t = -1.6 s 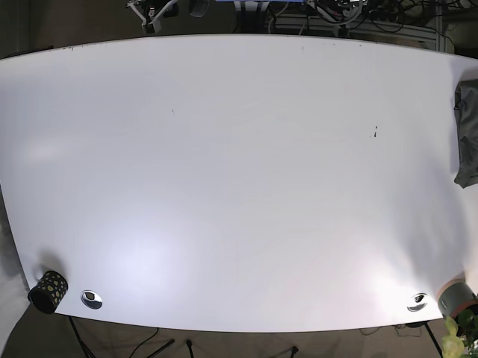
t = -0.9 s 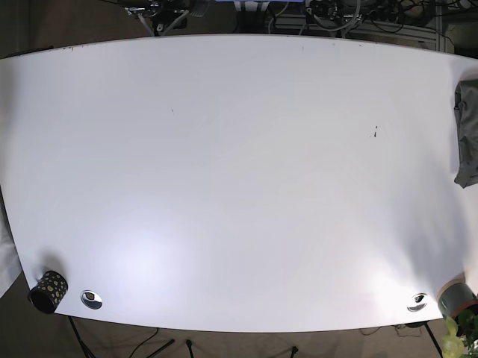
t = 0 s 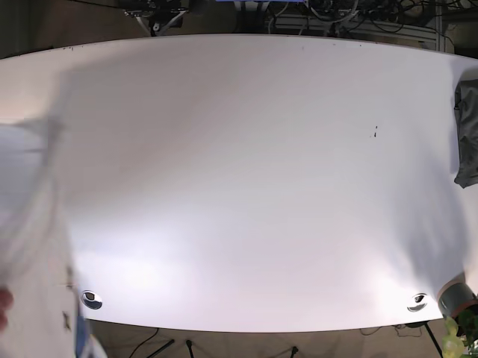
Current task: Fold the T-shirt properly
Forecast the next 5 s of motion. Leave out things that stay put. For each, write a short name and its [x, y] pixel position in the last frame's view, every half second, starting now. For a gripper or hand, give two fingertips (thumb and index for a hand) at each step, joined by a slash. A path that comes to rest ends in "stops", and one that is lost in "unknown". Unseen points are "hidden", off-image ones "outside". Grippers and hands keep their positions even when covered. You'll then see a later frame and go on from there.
white printed T-shirt: [36, 250] [176, 250] [193, 227] [210, 204] [227, 181] stops
hand on the left: [10, 297]/[5, 322] outside outside outside [92, 150]/[106, 128] outside outside outside outside outside outside
hand on the right: outside outside outside outside [110, 284]/[137, 287] outside outside [290, 336]/[307, 320] [390, 245]/[404, 227] outside outside
robot's left gripper: [338, 14]/[314, 9] [341, 5]/[317, 1] [336, 2]/outside outside outside outside [362, 12]/[327, 5] [370, 36]/[334, 32] [384, 65]/[350, 63] [390, 81]/[357, 79] [388, 85]/[356, 83]
robot's right gripper: [178, 25]/[174, 25] [183, 12]/[179, 13] [183, 10]/[179, 11] outside outside outside outside [141, 38]/[136, 39] [143, 70]/[125, 71] [115, 103]/[102, 101] [100, 88]/[90, 83]

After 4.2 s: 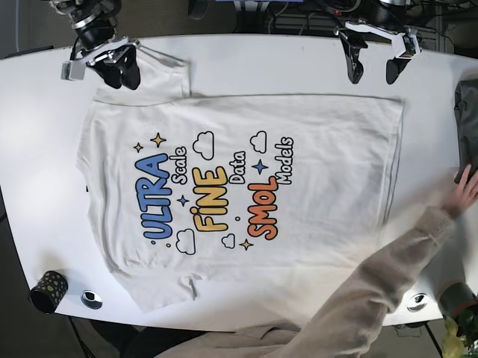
robot's left gripper: [389, 75]/[355, 74] [390, 81]/[357, 80] [393, 88]/[361, 87] [396, 93]/[363, 92] [412, 94]/[382, 97] [424, 88]/[401, 97] [415, 84]/[394, 95] [412, 98]/[391, 110] [410, 91]/[391, 102] [400, 106]/[383, 116] [387, 108]/[387, 108]
robot's right gripper: [132, 86]/[117, 85] [103, 99]/[91, 95] [101, 81]/[91, 75] [117, 64]/[105, 60] [134, 67]/[122, 64] [130, 66]/[130, 65] [130, 65]/[130, 65] [130, 65]/[130, 65] [130, 65]/[130, 65] [130, 65]/[130, 65] [130, 70]/[129, 69]

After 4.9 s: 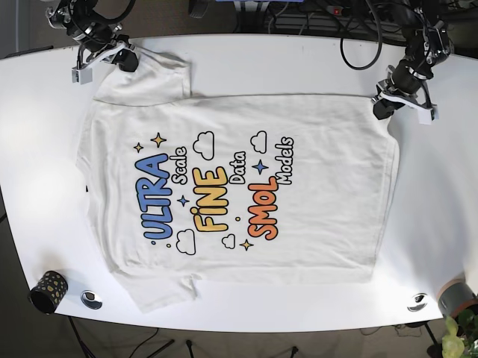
white printed T-shirt: [227, 181] [234, 172] [241, 162] [248, 152] [249, 161] [246, 181] [246, 183] [246, 186] stops
robot's left gripper: [385, 109]/[384, 110] [399, 88]/[399, 88] [416, 55]/[416, 55] [400, 112]/[399, 112] [402, 150]/[401, 150] [405, 163]/[405, 163] [410, 175]/[410, 175] [416, 179]/[405, 182] [430, 155]/[408, 158] [417, 147]/[398, 143] [416, 143]/[399, 140]
robot's right gripper: [131, 69]/[130, 69] [126, 60]/[126, 60] [135, 33]/[134, 33] [132, 76]/[131, 76] [119, 121]/[119, 121] [116, 152]/[116, 152] [116, 177]/[115, 177] [120, 184]/[106, 180] [99, 155]/[75, 153] [103, 130]/[78, 129] [107, 130]/[83, 128]

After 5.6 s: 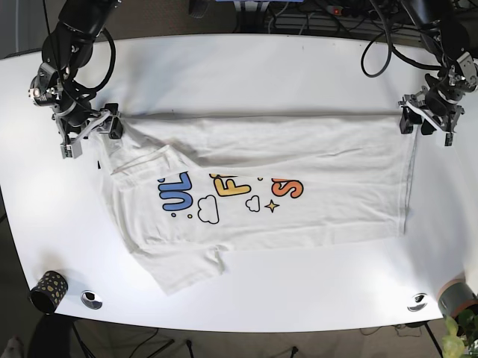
white printed T-shirt: [246, 188] [246, 188] [249, 172] [257, 141] [261, 125] stops
robot's left gripper: [424, 135]/[406, 133] [414, 134]/[413, 134] [416, 125]/[415, 125] [427, 101]/[426, 100] [434, 94]/[432, 93] [450, 112]/[424, 106] [441, 151]/[415, 143] [441, 153]/[414, 145] [436, 151]/[409, 143] [448, 171]/[418, 169] [437, 183]/[408, 188]
robot's right gripper: [116, 135]/[92, 134] [112, 135]/[107, 135] [106, 125]/[104, 125] [111, 80]/[109, 80] [119, 63]/[95, 64] [117, 95]/[88, 96] [122, 140]/[95, 140] [132, 184]/[107, 184] [139, 190]/[115, 191] [146, 191]/[134, 192] [141, 190]/[138, 190]

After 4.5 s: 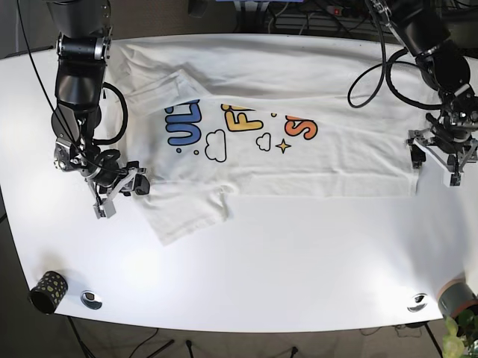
white printed T-shirt: [260, 125] [260, 125] [260, 125] [260, 125] [262, 122] [266, 116] [269, 107] [271, 93] [269, 85] stops
robot's left gripper: [448, 171]/[418, 169] [437, 183]/[408, 188] [429, 189]/[401, 195] [414, 189]/[413, 190] [412, 193]/[412, 193] [423, 191]/[423, 190] [438, 165]/[437, 165] [447, 140]/[447, 140] [442, 109]/[441, 108] [446, 116]/[417, 108] [428, 109]/[401, 101]
robot's right gripper: [146, 191]/[134, 192] [141, 190]/[138, 190] [142, 190]/[138, 190] [146, 190]/[142, 191] [144, 205]/[143, 205] [130, 201]/[129, 201] [120, 181]/[119, 182] [118, 139]/[117, 140] [126, 108]/[125, 108] [139, 108]/[109, 117] [162, 114]/[133, 124]

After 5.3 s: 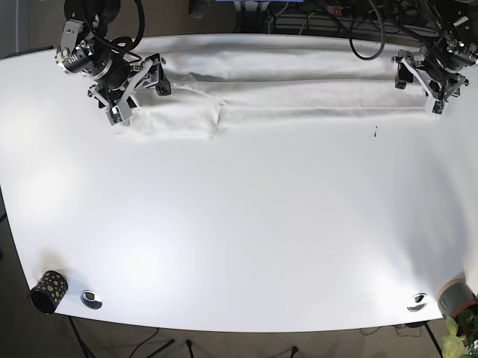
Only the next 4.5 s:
white printed T-shirt: [267, 84] [264, 105] [261, 126] [260, 135] stops
robot's left gripper: [427, 95]/[400, 86] [420, 118]/[395, 112] [419, 146]/[394, 142] stops
robot's right gripper: [162, 94]/[133, 103] [159, 112]/[132, 117] [143, 157]/[116, 163] [156, 171]/[128, 179] [157, 176]/[130, 183] [150, 178]/[125, 182] [158, 173]/[145, 175] [153, 179]/[149, 180] [157, 173]/[136, 177] [151, 180]/[123, 182]

